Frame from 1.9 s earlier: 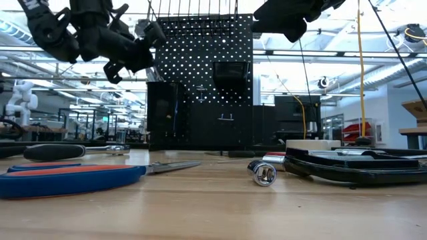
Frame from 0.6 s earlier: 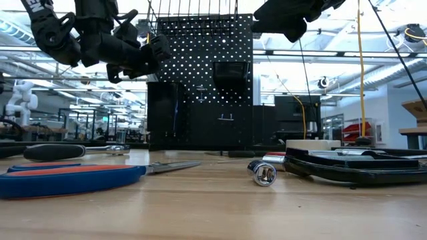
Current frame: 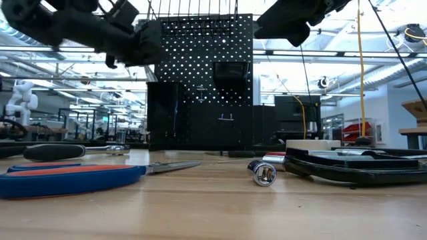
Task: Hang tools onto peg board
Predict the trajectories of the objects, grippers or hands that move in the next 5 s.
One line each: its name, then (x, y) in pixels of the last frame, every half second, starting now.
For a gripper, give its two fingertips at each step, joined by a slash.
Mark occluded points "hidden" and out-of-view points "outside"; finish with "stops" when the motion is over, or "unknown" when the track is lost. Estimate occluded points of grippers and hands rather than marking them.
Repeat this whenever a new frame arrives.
ratchet with black and grey handle: (73, 152) (73, 152) (73, 152) (72, 152) (73, 152) (77, 151) (103, 126) (135, 81) (167, 23) (178, 20) (193, 26)
robot's left gripper: (161, 62)/(169, 59) (129, 119)/(136, 114) (107, 126)/(115, 125) (95, 152)/(103, 153) (102, 153)/(108, 154) (108, 153)/(109, 153) (123, 139)/(123, 139) (173, 37)/(173, 36) outside outside outside
robot's right gripper: (259, 25)/(256, 36) (258, 25)/(256, 37) (254, 50)/(252, 59) (253, 48)/(251, 57) (253, 59)/(252, 67) (253, 58)/(252, 66) (253, 58)/(252, 66) (242, 39)/(242, 50) outside outside outside

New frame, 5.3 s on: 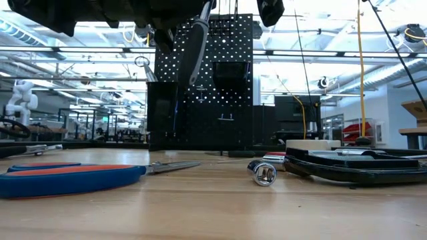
ratchet with black and grey handle: (201, 28) (209, 31) (211, 33) (212, 35) (190, 37) (150, 58) (147, 57) (150, 52) (154, 62) (164, 73) (166, 80)
robot's left gripper: outside (213, 1)/outside (214, 4)/(214, 2) (214, 11)/(214, 9) (190, 7)/(190, 6) (149, 49)/(150, 49) (141, 44)/(142, 43) (146, 39)/(146, 39) (154, 55)/(155, 55) (163, 57)/(164, 56) (163, 68)/(170, 64)

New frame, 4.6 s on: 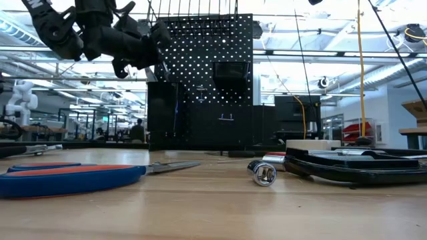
ratchet with black and grey handle: (166, 75) (166, 82) (166, 88) (166, 94) (166, 95) (164, 96) stops
robot's left gripper: (163, 59)/(165, 58) (164, 69)/(172, 65) (180, 72)/(188, 68) (183, 73)/(190, 69) (184, 62)/(191, 58) (181, 54)/(187, 50) (154, 87)/(159, 82) (87, 110)/(95, 106) (39, 112)/(52, 107) (11, 140)/(22, 144) (25, 141)/(36, 144)

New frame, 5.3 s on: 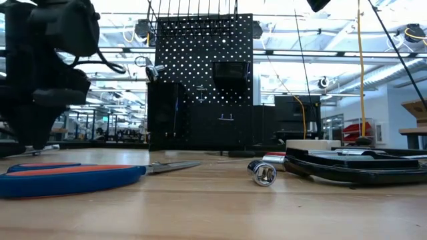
black-handled pliers: (16, 151) (19, 150) (48, 145) (121, 82) (159, 1) hidden hidden (197, 2) (201, 2) (208, 5) (227, 13)
robot's left gripper: (25, 143)/(38, 148) (25, 155)/(33, 162) (59, 143)/(59, 143) (133, 72)/(133, 71) outside outside outside outside outside outside outside

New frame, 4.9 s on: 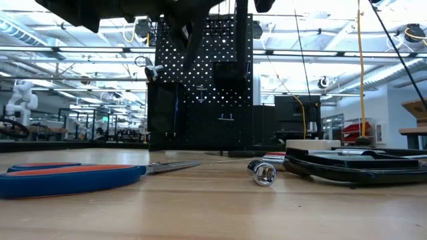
black-handled pliers: (222, 13) (247, 13) (253, 19) (245, 24) (239, 27) (236, 31) (236, 35) (215, 33) (185, 32) (177, 48) (180, 40)
robot's left gripper: outside outside outside (244, 3)/outside outside outside outside (233, 7)/(234, 3) (194, 8)/(195, 6) (188, 25)/(190, 24) (192, 16)/(193, 15)

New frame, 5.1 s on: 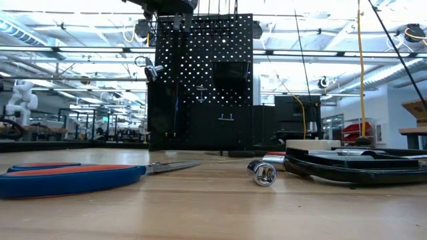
black-handled pliers: (180, 39) (172, 50) (180, 57) (184, 65) (183, 75) (183, 85) (182, 89) (182, 89) (182, 89) (181, 87) (178, 80)
robot's left gripper: (191, 12)/(192, 11) (187, 25)/(188, 25) (190, 20)/(191, 19) (198, 42)/(199, 42) (189, 61)/(191, 61) (180, 66)/(190, 62) (179, 56)/(190, 49) (186, 57)/(194, 58) (193, 61)/(202, 64) (193, 67)/(194, 67) (185, 57)/(186, 57)

